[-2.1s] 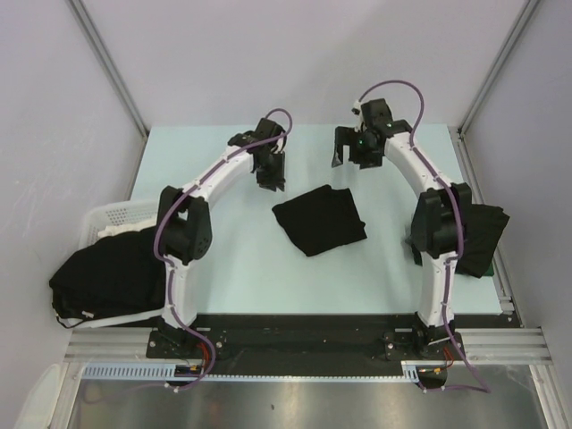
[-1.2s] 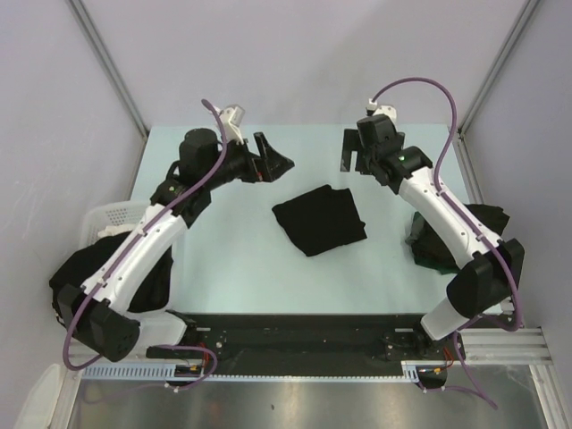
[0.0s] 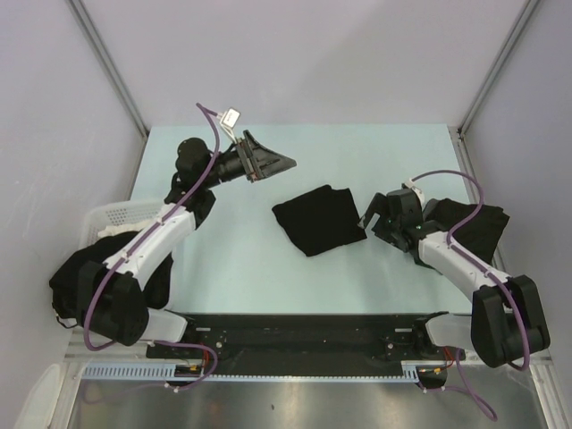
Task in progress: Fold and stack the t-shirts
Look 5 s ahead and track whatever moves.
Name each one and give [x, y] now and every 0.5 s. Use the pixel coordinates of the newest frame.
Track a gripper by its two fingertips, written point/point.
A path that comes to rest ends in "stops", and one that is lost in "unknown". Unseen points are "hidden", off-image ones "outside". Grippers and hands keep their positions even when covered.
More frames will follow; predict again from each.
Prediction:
robot's left gripper: [289, 165]/[295, 161] [286, 175]/[296, 171] [284, 181]/[295, 178] [283, 183]/[295, 180] [285, 181]/[296, 178] [284, 181]/[296, 177] [280, 182]/[295, 178] [281, 200]/[299, 192] [275, 197]/[295, 187] [272, 210]/[293, 199] [276, 215]/[296, 205]
robot's right gripper: [360, 222]/[384, 236] [354, 225]/[376, 241] [347, 218]/[367, 234] [344, 216]/[361, 231] [345, 223]/[362, 237] [344, 224]/[357, 234] [348, 230]/[350, 232] [351, 228]/[353, 230] [358, 224]/[360, 226] stops

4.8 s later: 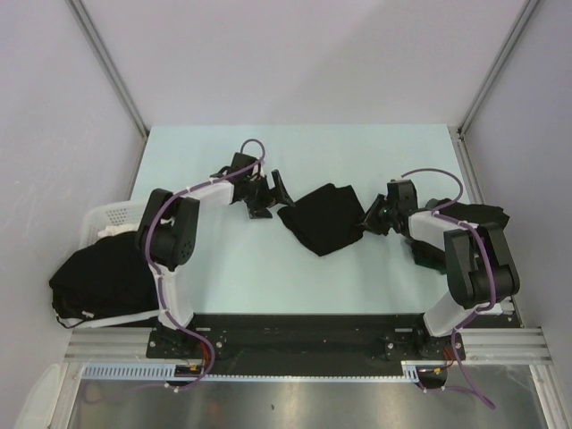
folded black t-shirt: [324, 219] [325, 219] [326, 218] [330, 213] [342, 199] [371, 189] [405, 193] [437, 196] [451, 208] [459, 221] [461, 222]
robot's left gripper: [272, 216]/[293, 205] [283, 214]/[303, 205] [292, 218]/[298, 215] [298, 217]/[298, 217] [310, 197]/[310, 197] [337, 187]/[337, 187] [372, 189]/[372, 189] [407, 189]/[407, 189] [432, 208]/[432, 208] [439, 212]/[439, 212] [434, 206]/[434, 206]
robot's right gripper: [357, 224]/[359, 225] [358, 223]/[360, 225] [358, 222]/[360, 223] [360, 220]/[362, 221] [373, 202]/[375, 203] [402, 188]/[405, 190] [441, 192]/[444, 193] [475, 197]/[478, 199] [499, 221]/[502, 223] [507, 228]/[510, 229] [501, 241]/[504, 244]

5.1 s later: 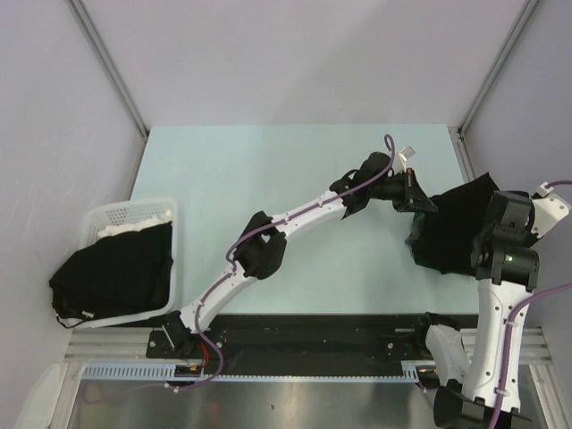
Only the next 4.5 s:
robot's left gripper: [435, 208]/[435, 208] [437, 206]/[437, 206] [437, 208]/[437, 208] [434, 204]/[434, 204] [433, 201]/[433, 201] [431, 209]/[431, 209] [431, 209]/[431, 209] [430, 209]/[430, 209] [426, 212]/[427, 211] [412, 210]/[427, 200]
robot's right gripper: [507, 243]/[510, 245] [503, 244]/[505, 247] [501, 249]/[504, 251] [507, 236]/[510, 238] [510, 233]/[513, 235] [506, 245]/[509, 247] [509, 243]/[511, 244] [508, 241]/[511, 242] [502, 240]/[520, 250] [506, 235]/[530, 247]

